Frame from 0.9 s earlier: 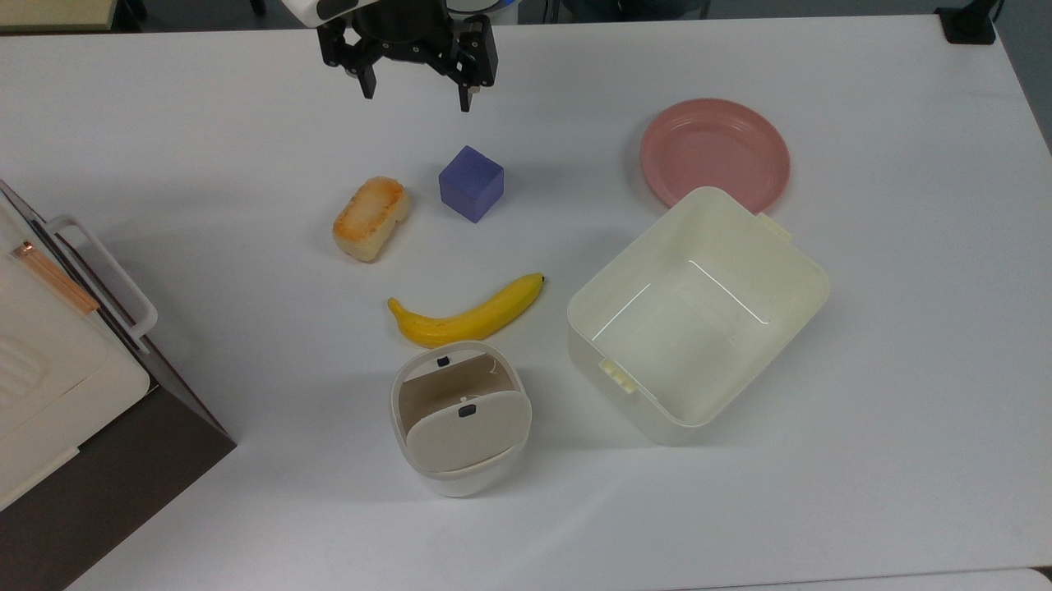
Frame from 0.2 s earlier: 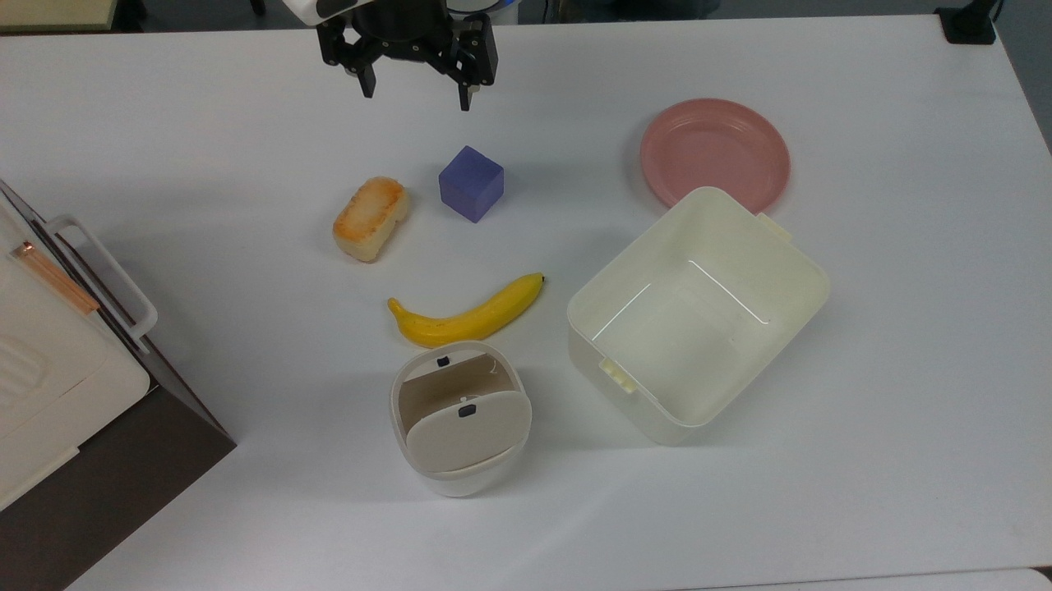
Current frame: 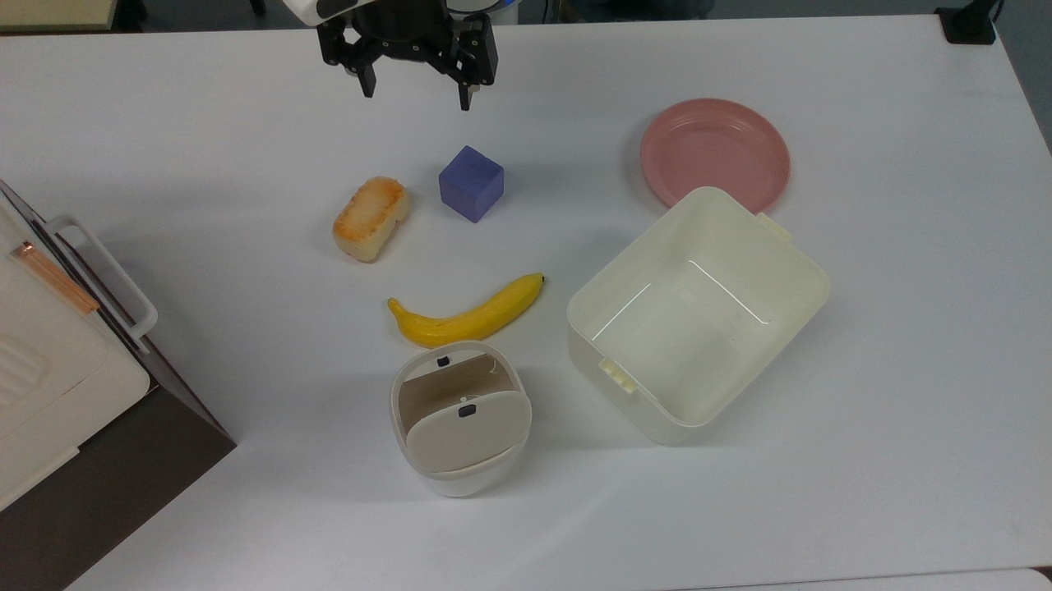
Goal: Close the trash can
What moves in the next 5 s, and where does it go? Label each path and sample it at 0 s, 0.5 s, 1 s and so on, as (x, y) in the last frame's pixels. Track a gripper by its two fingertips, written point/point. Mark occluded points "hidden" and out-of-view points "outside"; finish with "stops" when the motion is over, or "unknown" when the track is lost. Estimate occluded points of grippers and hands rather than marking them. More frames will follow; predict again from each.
gripper: (374, 93)/(462, 104) (376, 94)/(460, 105) (395, 104)/(451, 109) (428, 113)/(431, 113) (421, 201)/(422, 201) (428, 341)/(430, 341) (443, 419)/(444, 419) (444, 423)/(445, 423) (451, 419)/(452, 419) (450, 353)/(451, 353) (463, 352)/(463, 352)

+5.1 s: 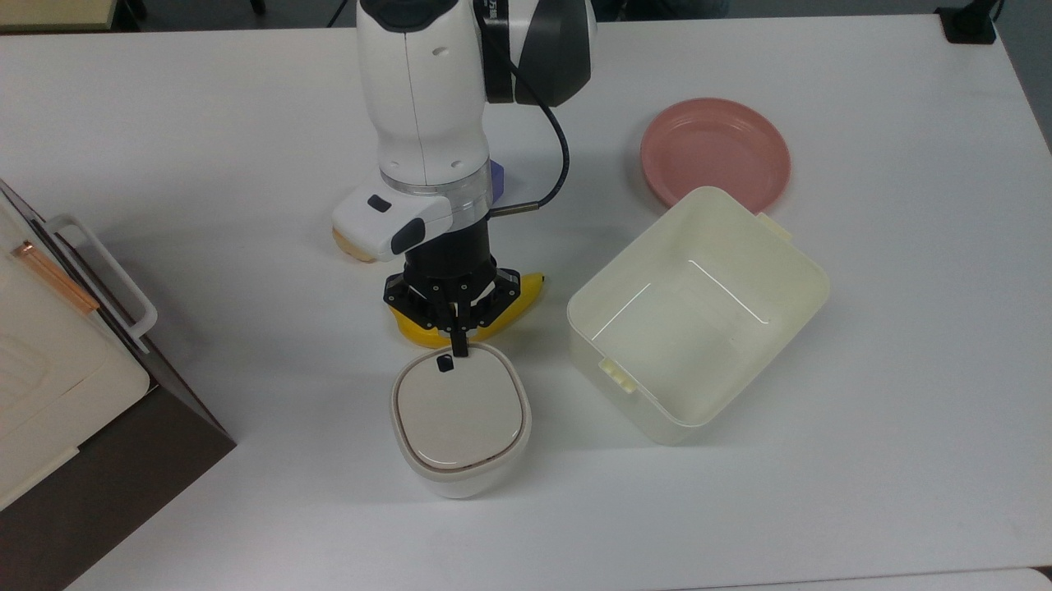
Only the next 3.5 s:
white lidded trash can: (462, 420) (461, 428) (457, 442) stops
gripper: (463, 352)/(463, 352) (463, 354)/(464, 354) (445, 379)/(446, 379) (435, 381)/(436, 381) (438, 388)/(439, 388) (450, 388)/(451, 388) (426, 278)/(455, 277) (345, 110)/(437, 112)

